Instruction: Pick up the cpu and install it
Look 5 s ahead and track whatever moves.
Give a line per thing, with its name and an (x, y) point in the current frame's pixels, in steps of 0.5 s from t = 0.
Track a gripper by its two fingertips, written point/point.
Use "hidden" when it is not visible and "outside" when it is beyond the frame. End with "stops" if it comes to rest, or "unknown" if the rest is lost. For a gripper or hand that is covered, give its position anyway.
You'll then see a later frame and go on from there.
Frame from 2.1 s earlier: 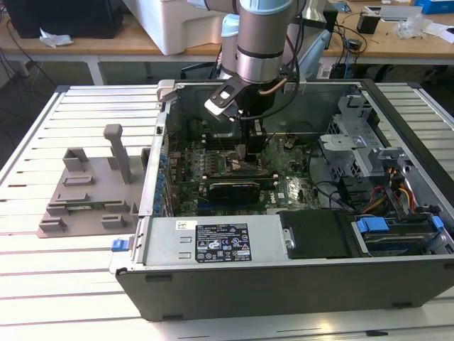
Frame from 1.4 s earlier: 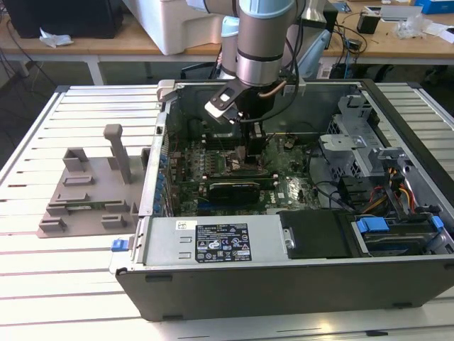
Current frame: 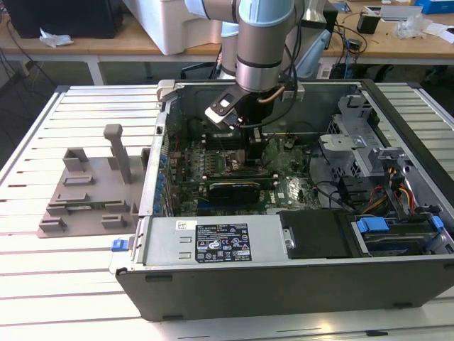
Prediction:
gripper: (248, 165)/(245, 151) (248, 166)/(244, 153) (246, 167)/(242, 154) (244, 168)/(242, 154) (243, 168)/(241, 155) (243, 169)/(241, 155) (244, 169)/(242, 156) (244, 169)/(242, 156) (244, 170)/(241, 154) (244, 162)/(242, 152) (242, 160)/(242, 160)

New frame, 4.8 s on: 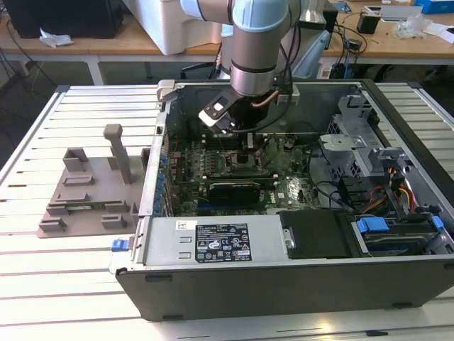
gripper: (242, 160)/(242, 160) (248, 160)/(248, 159) (250, 150)/(250, 150) (250, 145)/(250, 145) (250, 142)/(250, 141) (251, 139)/(251, 139) (251, 134)/(251, 134) (252, 132)/(252, 131) (252, 128)/(252, 128) stops

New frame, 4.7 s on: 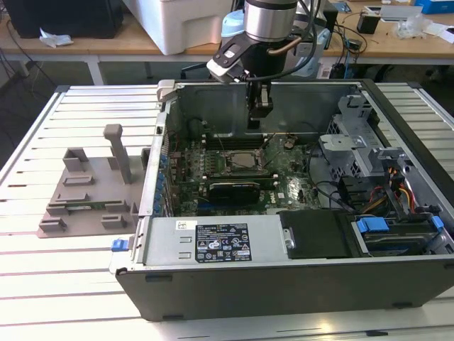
gripper: (252, 127)/(252, 127) (252, 127)/(252, 127) (256, 127)/(256, 127) (264, 127)/(264, 127) (277, 127)/(277, 126) (282, 127)/(282, 126) (289, 127)/(288, 126) (292, 127)/(292, 127) (293, 128)/(293, 128) (293, 131)/(293, 131) (292, 135)/(292, 135)

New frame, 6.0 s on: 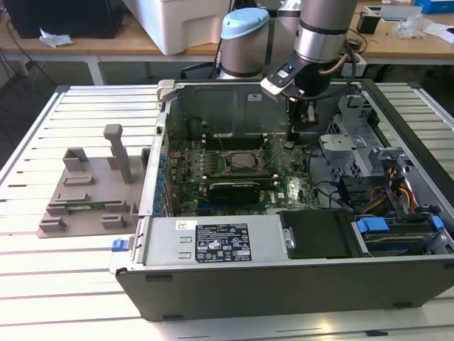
metal CPU socket cover frame: (270, 151) (270, 151) (268, 151) (266, 150) (265, 149) (263, 149) (262, 148) (260, 148) (258, 148) (249, 155) (243, 159)
gripper: (291, 138)/(291, 138) (290, 141)/(290, 140) (287, 142)/(286, 142) (280, 142)/(280, 142) (277, 142)/(277, 142) (275, 142)/(275, 142) (273, 142)/(273, 142) (270, 143)/(270, 142) (267, 143)/(267, 142) (265, 143)/(265, 143) (261, 143)/(261, 143)

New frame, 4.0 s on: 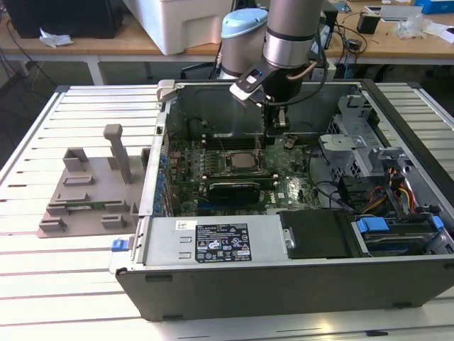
metal CPU socket cover frame: (258, 148) (249, 155) (243, 159) stops
gripper: (267, 143)/(267, 142) (265, 143)/(265, 143) (261, 143)/(261, 143) (257, 145)/(257, 145) (248, 149)/(248, 149) (240, 153)/(240, 153) (232, 157)/(232, 157) (228, 159)/(228, 159) (227, 160)/(227, 160) (230, 160)/(230, 160) (233, 158)/(233, 158)

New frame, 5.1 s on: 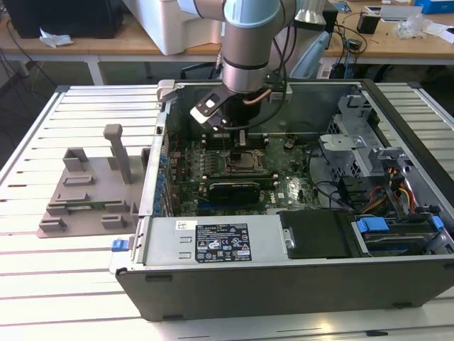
gripper: (234, 158)/(234, 158) (241, 158)/(241, 158) (245, 157)/(244, 157) (245, 155)/(245, 155) (245, 152)/(245, 152) (245, 150)/(245, 150) (246, 147)/(246, 147) (246, 144)/(246, 144) (246, 142)/(246, 141) (246, 139)/(246, 139) (247, 135)/(247, 135)

